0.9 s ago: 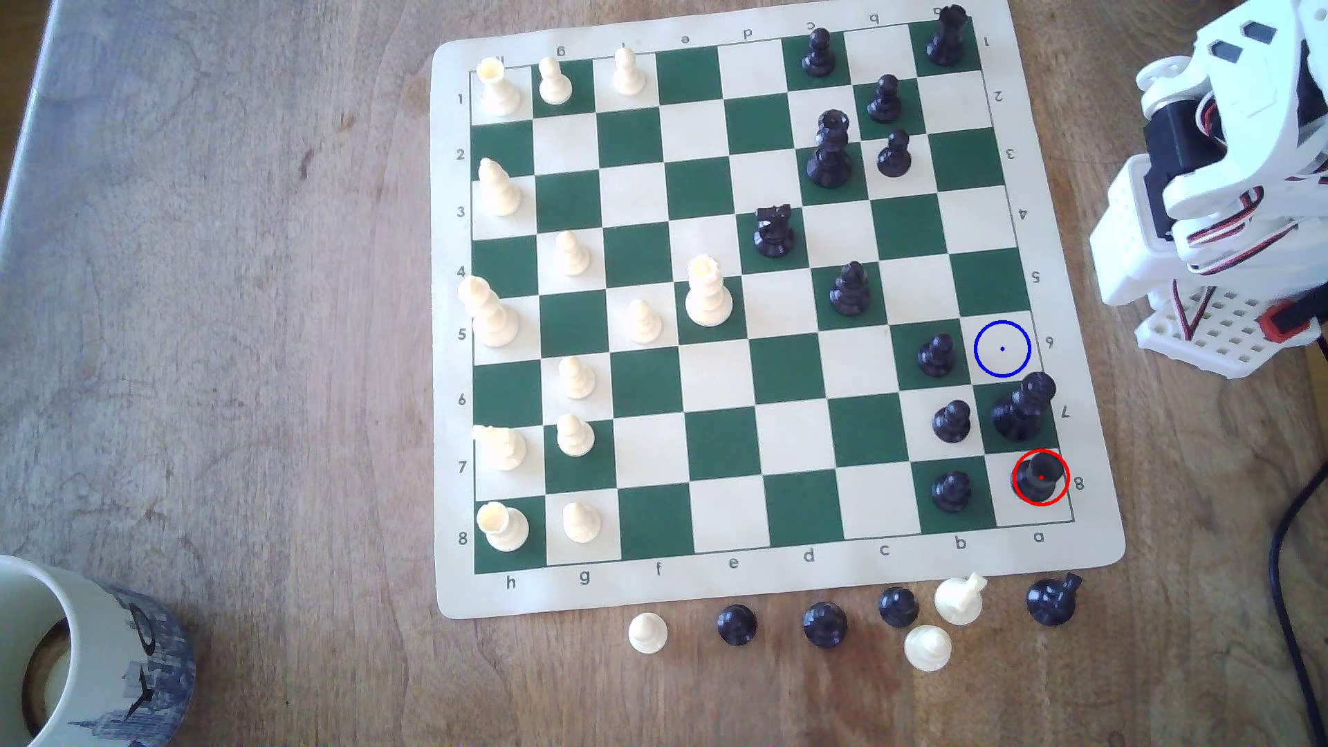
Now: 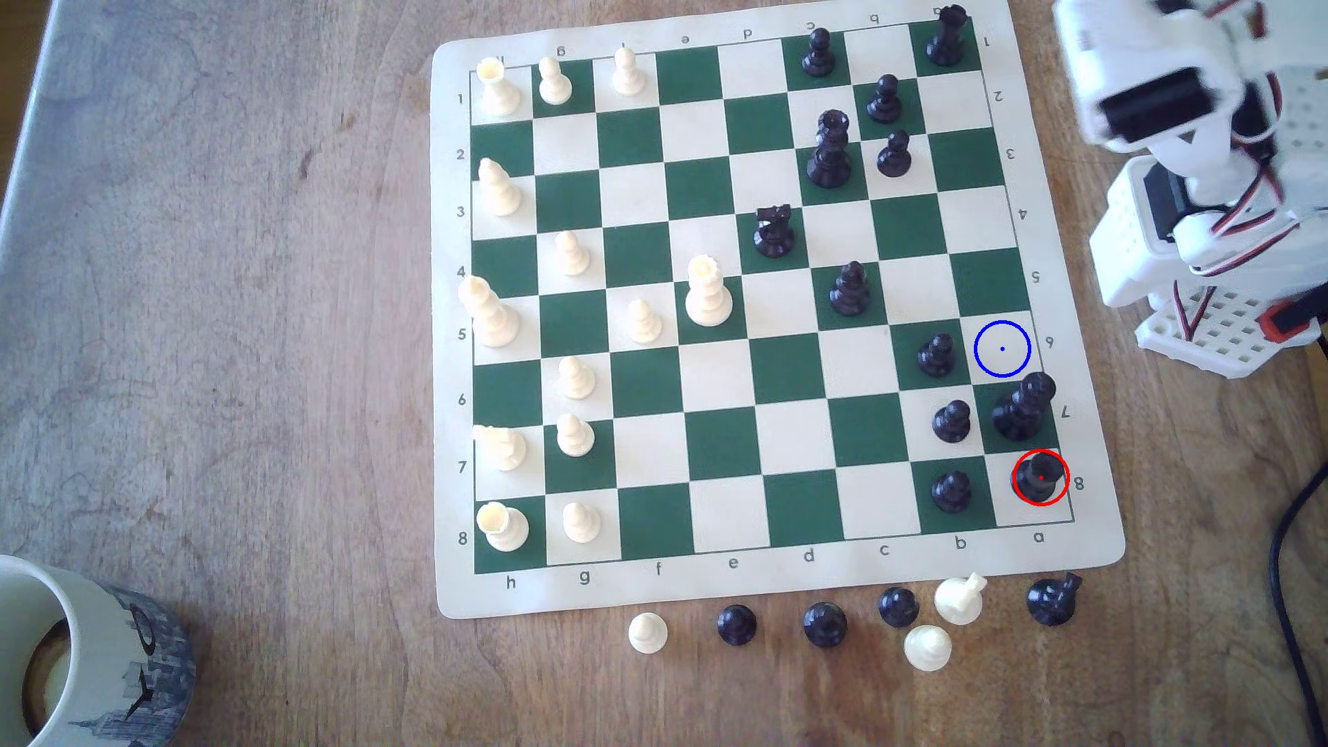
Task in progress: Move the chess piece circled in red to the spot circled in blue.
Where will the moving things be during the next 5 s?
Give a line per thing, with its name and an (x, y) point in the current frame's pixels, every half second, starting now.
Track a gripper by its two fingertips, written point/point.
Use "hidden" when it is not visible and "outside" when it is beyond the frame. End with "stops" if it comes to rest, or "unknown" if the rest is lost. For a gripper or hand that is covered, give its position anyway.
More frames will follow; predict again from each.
gripper: outside (857, 159)/(857, 159) (974, 330)/(974, 330) (1047, 430)/(1015, 410) (1062, 464)/(1033, 448) (1057, 484)/(1024, 467) (1049, 493)/(1015, 475) (1044, 488)/(1020, 475) (1051, 482)/(1031, 471) (1048, 486)/(1022, 472) (1050, 495)/(1037, 487)

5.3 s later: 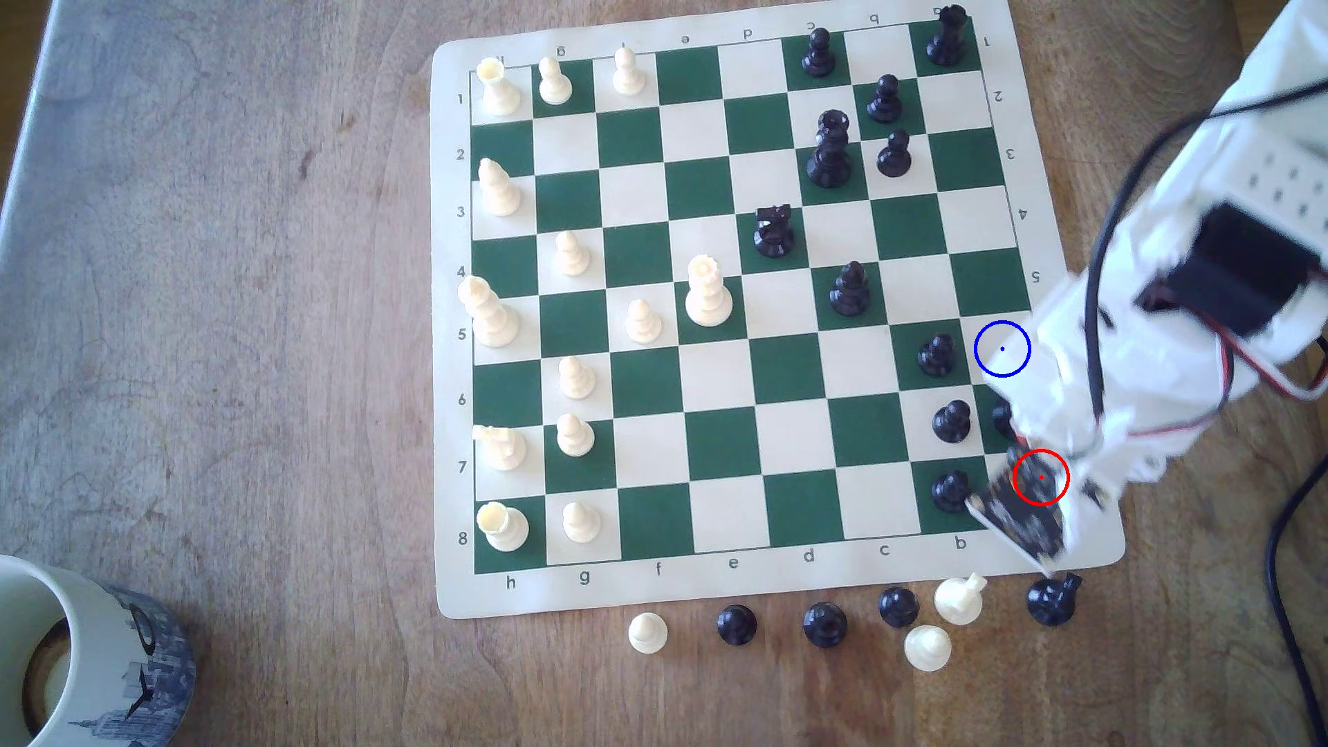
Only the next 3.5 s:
black rook: hidden (984, 326) (1019, 324) (1011, 340) stops
gripper: (1062, 474)/(1049, 466) (1000, 338)/(990, 327) (1042, 328)/(1032, 318) (1028, 349)/(1019, 340) (1023, 356)/(1014, 346) (1018, 351)/(1004, 336) (1038, 332)/(1011, 301) (1012, 292)/(999, 273)

